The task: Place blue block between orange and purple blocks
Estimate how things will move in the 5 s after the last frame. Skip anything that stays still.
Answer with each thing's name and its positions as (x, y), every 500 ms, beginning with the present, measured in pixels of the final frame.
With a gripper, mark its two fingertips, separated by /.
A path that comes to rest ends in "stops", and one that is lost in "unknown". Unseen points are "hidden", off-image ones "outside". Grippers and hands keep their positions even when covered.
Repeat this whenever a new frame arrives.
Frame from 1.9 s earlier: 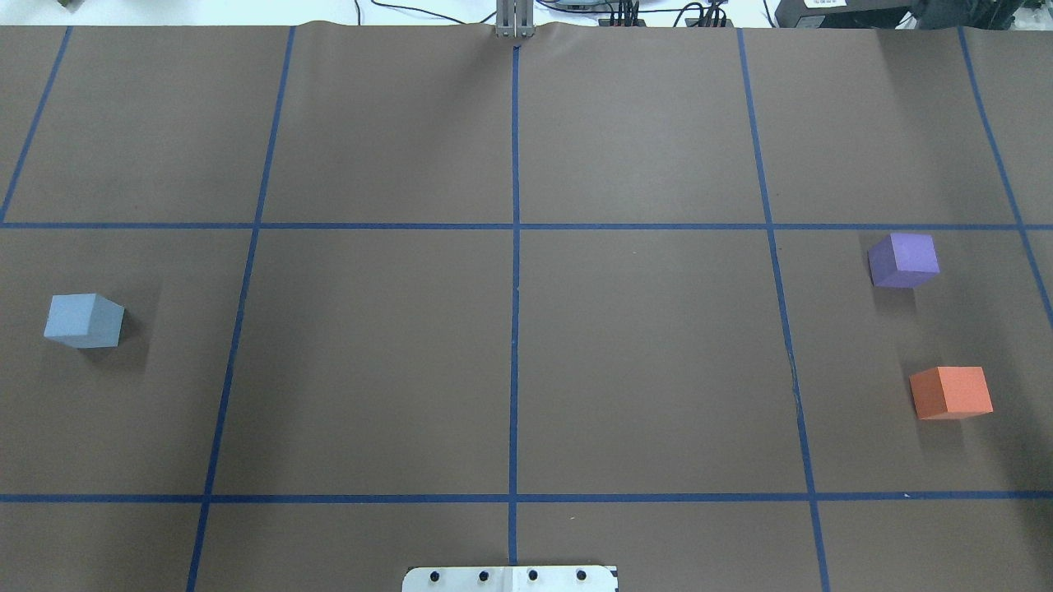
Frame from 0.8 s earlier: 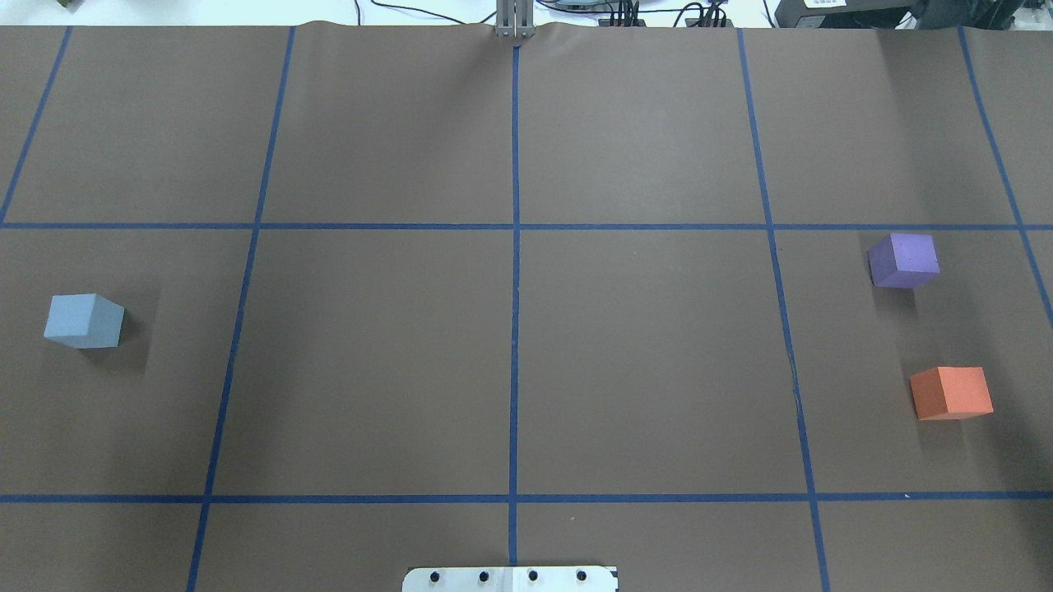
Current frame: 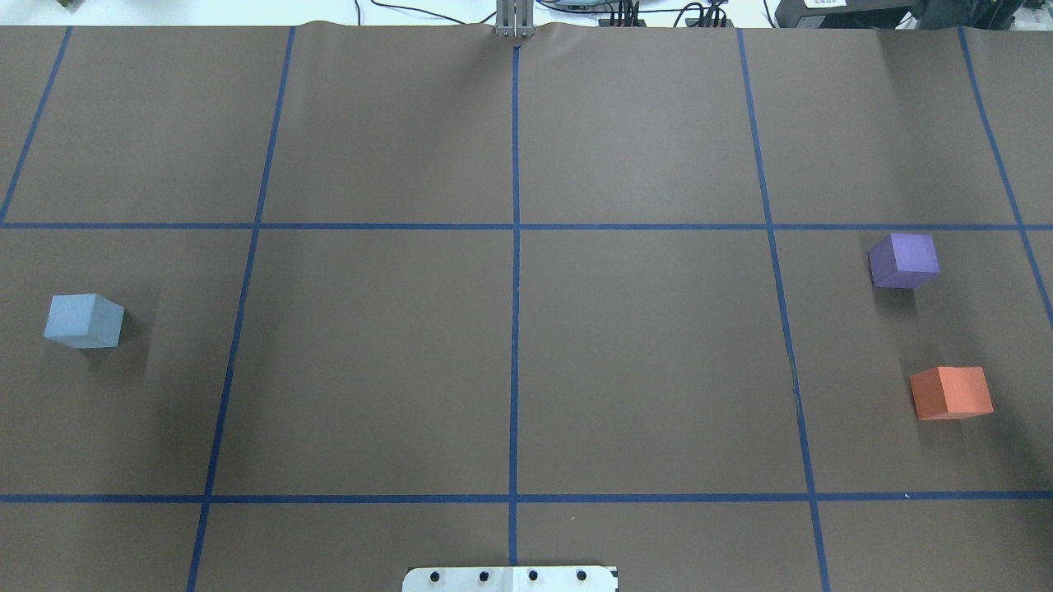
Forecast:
light blue block: (84, 321) (84, 321) (84, 321) (99, 312) (149, 282) (247, 258) (408, 278) (491, 304) (504, 313) (517, 321) (517, 321)
robot's left gripper: outside (32, 287)/(93, 287) (42, 309)/(103, 310) (61, 320)/(117, 323) (117, 299)/(152, 303) (223, 240)/(262, 242) (410, 277)/(449, 276) (486, 313)/(522, 312) (497, 321)/(536, 320) (469, 264)/(533, 263) (314, 210)/(379, 221)
robot's right gripper: outside outside outside outside outside outside outside outside outside (1022, 255)/outside (860, 231)/(913, 217)

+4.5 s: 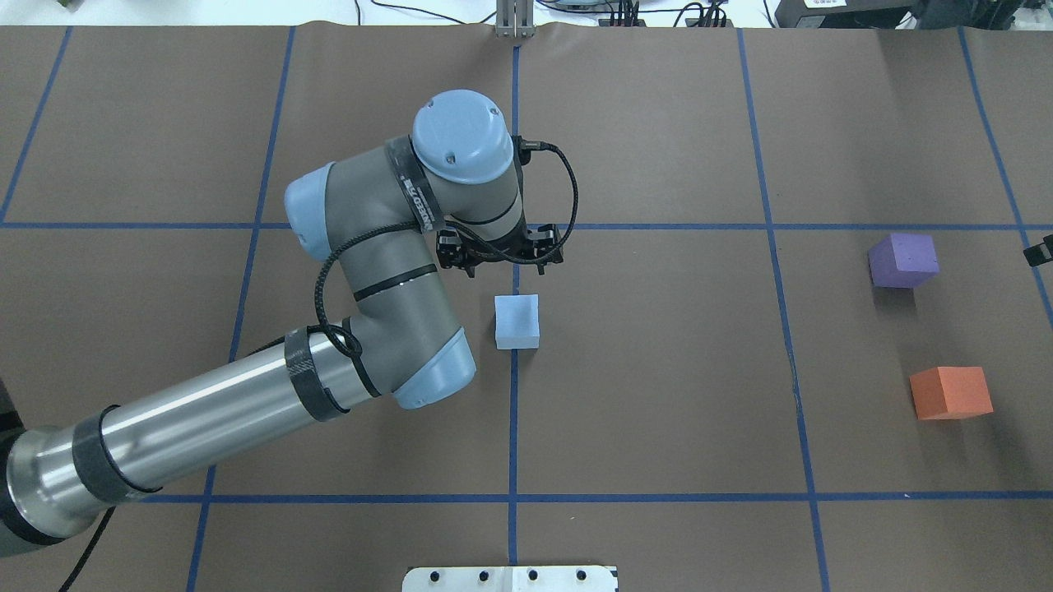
light blue block: (517, 321) (517, 321) (517, 321) (517, 321) (517, 321) (517, 321) (549, 309) (645, 275) (742, 241) (867, 236) (961, 278)
robot's left gripper: (474, 271)/(537, 269) (335, 215)/(401, 224) (97, 163)/(158, 188) outside outside outside outside outside outside outside outside
robot's right gripper: (1030, 258)/outside (880, 231)/(933, 216) (681, 259)/(741, 248) (543, 289)/(609, 279) (498, 315)/(562, 306) (493, 324)/(554, 315) (494, 332)/(549, 324) (517, 308)/(555, 303) (652, 252)/(691, 246) (854, 247)/(892, 237) (944, 295)/(982, 289)

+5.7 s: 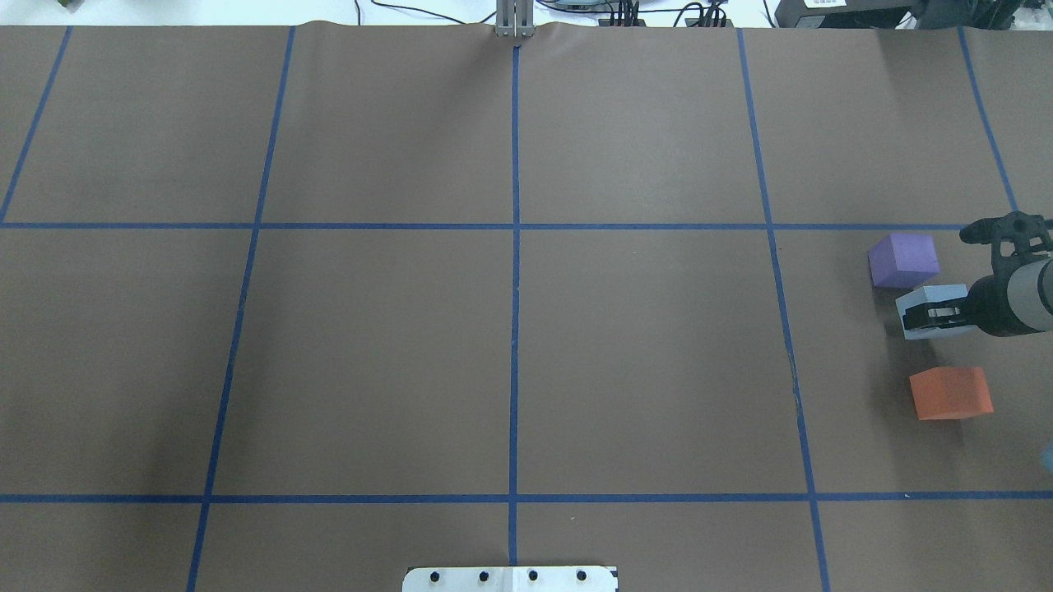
robot's right gripper: (907, 322)/(945, 319) (893, 328)/(953, 322) (934, 309)/(992, 299) outside outside outside outside outside stops

